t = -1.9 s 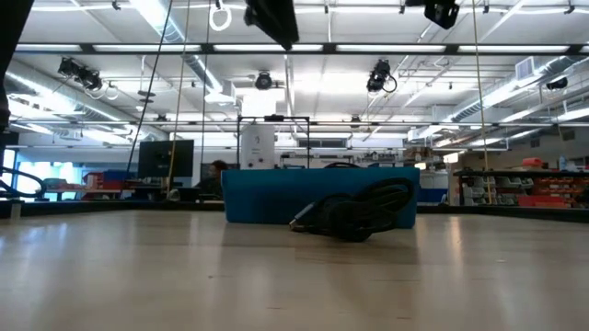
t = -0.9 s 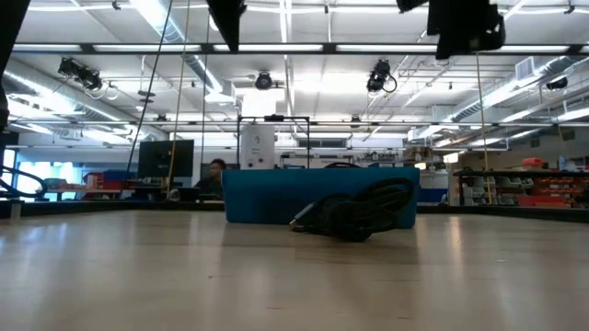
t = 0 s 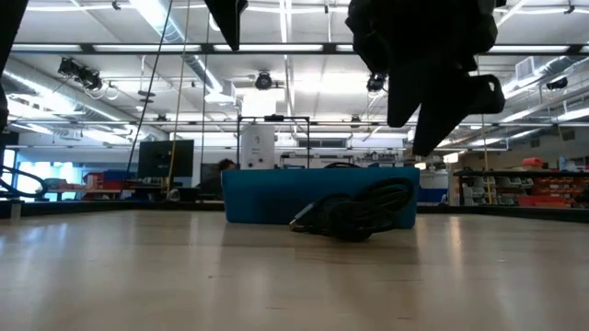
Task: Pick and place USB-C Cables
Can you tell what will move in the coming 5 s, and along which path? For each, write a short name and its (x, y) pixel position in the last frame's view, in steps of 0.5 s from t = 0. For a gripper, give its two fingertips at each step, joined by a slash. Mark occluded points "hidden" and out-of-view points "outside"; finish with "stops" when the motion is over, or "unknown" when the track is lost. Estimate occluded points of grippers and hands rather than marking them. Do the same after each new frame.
black coiled USB-C cable: (353, 211) (344, 211) (335, 211) (328, 211) (328, 211) (328, 211) (328, 211) (328, 211) (328, 211) (317, 210) (300, 209)
robot's left gripper: (235, 51)/(232, 47) (237, 51)/(235, 47) (242, 50)/(241, 46) (242, 50)/(241, 46) (242, 50)/(241, 46) (242, 50)/(241, 46) (246, 49)/(246, 45) stops
robot's right gripper: (400, 127)/(424, 153) (399, 177)/(421, 211) (369, 178)/(390, 214) (344, 167)/(364, 202) (342, 172)/(361, 205) (348, 181)/(369, 212) (348, 163)/(368, 201) (344, 170)/(362, 204) (345, 181)/(366, 212) (356, 164)/(373, 202) (315, 174)/(330, 219)

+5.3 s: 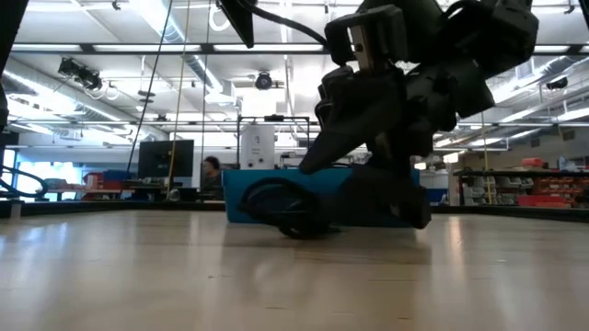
black coiled USB-C cable: (290, 209) (290, 209) (290, 209) (290, 209) (284, 206) (275, 207) (271, 211) (258, 142) (284, 125) (306, 125) (323, 134)
robot's left gripper: (250, 48)/(250, 44) (249, 48)/(247, 45) (239, 50)/(235, 47) (244, 49)/(241, 46) (248, 49)/(245, 45) (248, 49)/(246, 45) (248, 49)/(246, 45) (254, 47)/(251, 44) (267, 41)/(264, 39) (241, 6)/(240, 6) outside
robot's right gripper: (311, 169)/(326, 211) (322, 157)/(335, 190) (325, 163)/(322, 176) (339, 176)/(319, 179) (339, 201)/(314, 203) (322, 216)/(308, 215) (324, 216)/(324, 216) (286, 122)/(286, 123) (305, 122)/(305, 122) (331, 109)/(331, 109) (355, 128)/(355, 128)

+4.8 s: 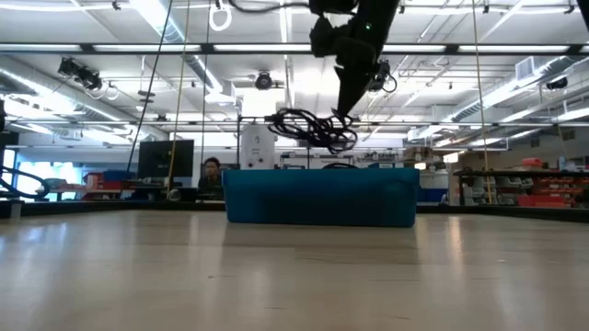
black coiled USB-C cable: (314, 130) (336, 141) (359, 152) (352, 155) (343, 157) stops
robot's right gripper: (341, 118)/(341, 118) (370, 136)/(370, 136) (387, 132)/(387, 132) (393, 139)/(394, 139) (385, 156)/(385, 156) (383, 155)/(383, 155) (377, 154)/(380, 154) (368, 152)/(378, 152) (337, 94)/(348, 97) (378, 111)/(387, 111) (422, 116)/(422, 115)

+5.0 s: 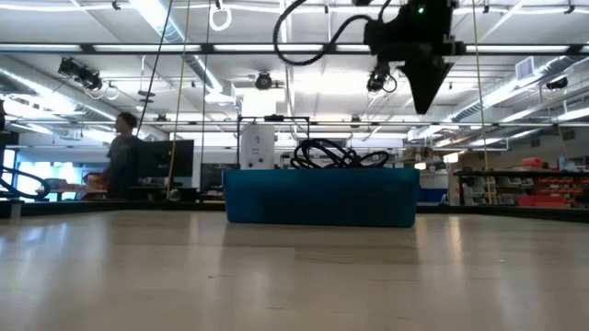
black coiled USB-C cable: (340, 157) (340, 157) (340, 157) (340, 157) (340, 157) (340, 157) (340, 157) (366, 153) (370, 151) (370, 151) (363, 151)
blue plastic bin: (321, 197) (321, 197) (321, 197) (321, 197) (321, 197) (321, 197) (321, 197) (349, 197) (352, 196) (352, 196) (344, 196)
robot's left gripper: outside (198, 31)/(201, 30) (228, 94)/(232, 94) (275, 112)/(275, 112) (293, 152)/(293, 152) (283, 168)/(283, 168) (293, 187)/(293, 187) (289, 195)/(289, 195) (282, 143)/(282, 143) (246, 92)/(246, 92) (241, 93)/(241, 93)
robot's right gripper: (422, 116)/(422, 115) (437, 59)/(438, 59) (436, 47)/(436, 47) (432, 46)/(432, 46) (406, 5)/(406, 5) outside outside outside (454, 10)/(454, 10) (446, 126)/(446, 126) (450, 182)/(450, 182)

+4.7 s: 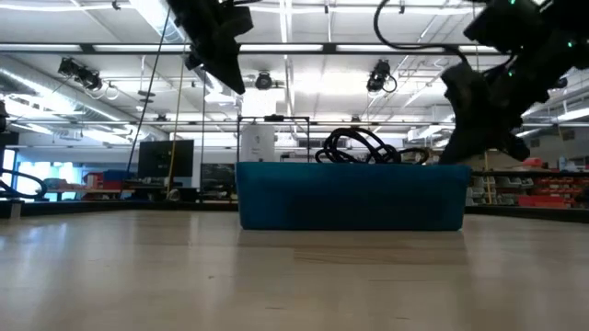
black coiled USB-C cable: (370, 151) (358, 150) (347, 150) (335, 150) stops
blue plastic bin: (352, 196) (339, 196) (325, 196) (311, 196) stops
robot's left gripper: (243, 92)/(243, 92) (241, 93)/(241, 93) (241, 93)/(241, 93) (241, 91)/(241, 91) (206, 49)/(206, 49) (174, 53)/(174, 53) (157, 59)/(157, 59) (150, 85)/(150, 85) stops
robot's right gripper: (441, 161)/(441, 161) (438, 184)/(438, 184) (413, 181)/(413, 181) (384, 136)/(384, 136) (399, 51)/(399, 51) outside outside outside outside outside outside

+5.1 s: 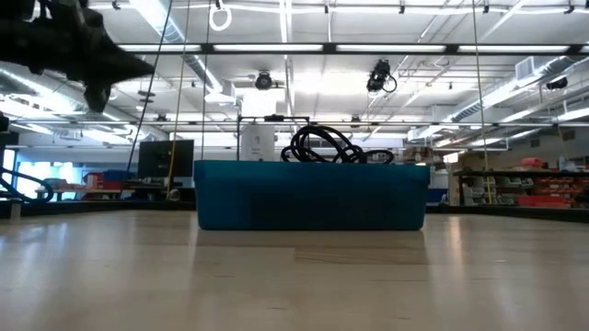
robot's left gripper: (155, 76)/(155, 74) (138, 37)/(136, 35) (142, 69)/(140, 67) (148, 80)/(147, 78) (148, 80)/(147, 79) (148, 84)/(146, 83) stops
robot's right gripper: outside outside (493, 1)/(491, 4) (480, 41)/(478, 42) (463, 63)/(462, 65) (456, 74)/(455, 76) (467, 75)/(465, 77) (474, 75)/(472, 77) stops

